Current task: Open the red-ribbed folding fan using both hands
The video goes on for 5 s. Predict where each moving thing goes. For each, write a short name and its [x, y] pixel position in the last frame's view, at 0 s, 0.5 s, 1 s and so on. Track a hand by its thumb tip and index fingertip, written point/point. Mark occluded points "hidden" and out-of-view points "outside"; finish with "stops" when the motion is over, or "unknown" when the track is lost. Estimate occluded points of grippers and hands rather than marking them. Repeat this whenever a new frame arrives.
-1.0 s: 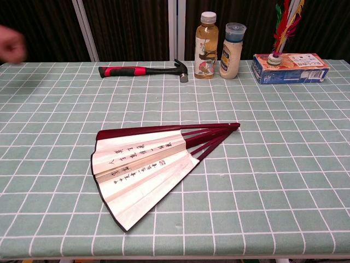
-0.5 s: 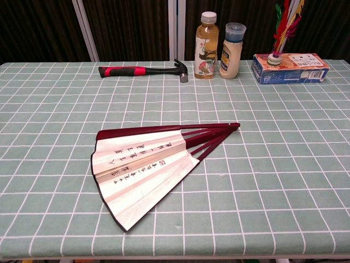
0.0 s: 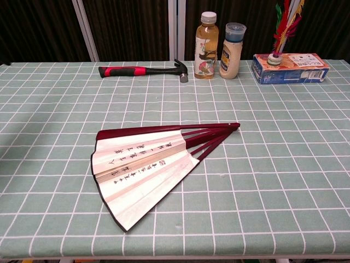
red-ribbed folding fan: [150, 162] [150, 162] [150, 162] [150, 162] [150, 162] [147, 163] [137, 143] [109, 84] [96, 36] [109, 22] [128, 19]
left robot hand: [10, 64]/[0, 33] [96, 108]/[119, 80] [154, 125]/[173, 106] [160, 131]/[177, 115] [167, 138]/[182, 123] [169, 138]/[177, 125] [158, 110]/[163, 96] [132, 40]/[136, 31] [113, 0]/[119, 0] [111, 0]/[119, 0] [119, 0]/[127, 0]
right robot hand: outside outside outside outside outside outside outside [344, 89]/[316, 48] [273, 64]/[253, 37] [201, 42]/[190, 23] [175, 29]/[170, 9]

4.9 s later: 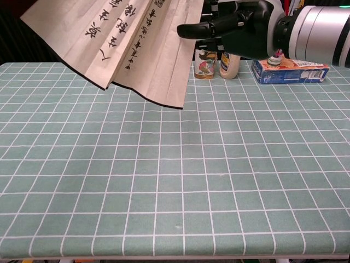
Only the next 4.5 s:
red-ribbed folding fan: [126, 19] [138, 20] [153, 22] [162, 25] [166, 26] [171, 38] [167, 54] [176, 87] [186, 113] [189, 131]
left robot hand: [118, 0]/[126, 0] [126, 0]/[134, 0] [123, 0]/[126, 0] [103, 0]/[104, 0] [92, 24]/[86, 14] [89, 53]/[86, 33] [84, 69]/[85, 55] [88, 104]/[104, 77] [95, 135]/[130, 86] [92, 122]/[121, 65]
right robot hand: [178, 31]/[172, 8] [162, 25]/[163, 11] [172, 22]/[178, 10] [200, 19]/[211, 8] [225, 14]/[238, 4] [246, 27]/[260, 8] [262, 36]/[265, 3] [271, 78]/[257, 45] [282, 127]/[260, 69] [303, 142]/[271, 86]

